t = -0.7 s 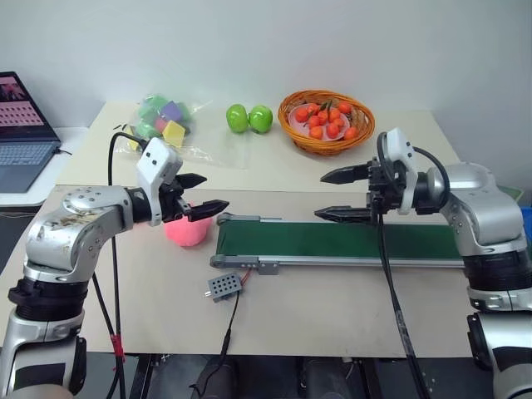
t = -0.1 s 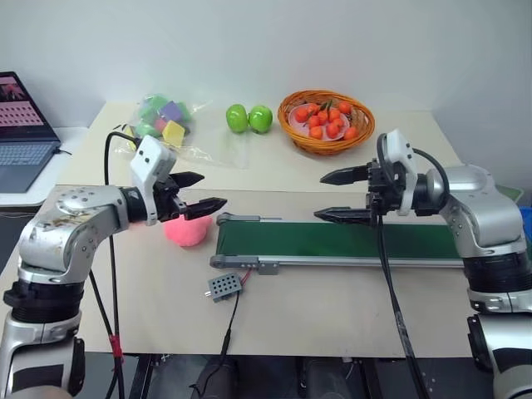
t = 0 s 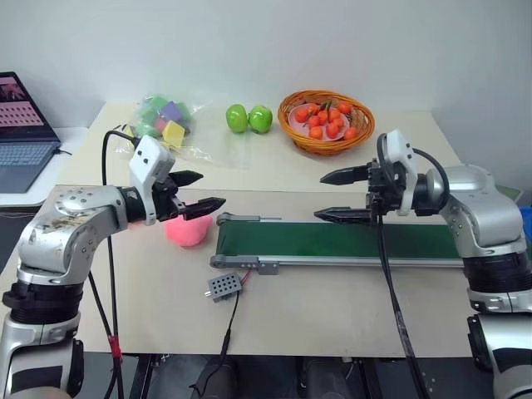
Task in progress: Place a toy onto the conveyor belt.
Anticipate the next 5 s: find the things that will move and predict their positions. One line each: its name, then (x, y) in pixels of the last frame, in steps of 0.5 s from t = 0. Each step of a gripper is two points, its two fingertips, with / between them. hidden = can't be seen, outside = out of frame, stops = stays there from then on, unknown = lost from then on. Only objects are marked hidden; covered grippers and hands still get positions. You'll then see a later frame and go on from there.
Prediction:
pink plush toy: (189, 224) (189, 224) (189, 224) (189, 224) (189, 224) (189, 224) (187, 204) (192, 137) (249, 197) (255, 221) (250, 227)
left gripper: (204, 175)/(226, 199) (174, 200)/(184, 223) (144, 225)/(142, 246) (158, 222)/(165, 246) (169, 215)/(175, 241) (176, 215)/(178, 234) (177, 201)/(177, 209) (188, 133)/(192, 144) (250, 196)/(247, 207) (260, 223)/(252, 228) (255, 230)/(246, 231)
right gripper: (319, 180)/(313, 214) (310, 177)/(306, 211) (301, 173)/(299, 208) (308, 172)/(306, 207) (311, 172)/(309, 207) (312, 173)/(309, 208) (313, 174)/(309, 209) (313, 176)/(309, 210) (314, 180)/(309, 214) (318, 182)/(313, 218) (328, 188)/(323, 222)

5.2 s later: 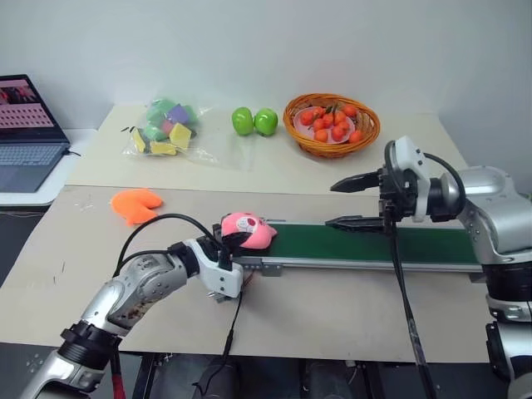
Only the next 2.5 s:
pink plush toy: (247, 231) (246, 233) (293, 235) (341, 238) (389, 240) (438, 240)
left gripper: (252, 234)/(242, 232) (248, 233)/(229, 234) (233, 203)/(232, 215) (218, 172)/(235, 197) (219, 166)/(240, 194) (220, 160)/(242, 188)
right gripper: (330, 189)/(325, 223) (330, 189)/(325, 223) (338, 185)/(332, 219) (346, 180)/(339, 214) (349, 174)/(341, 210) (351, 176)/(341, 210)

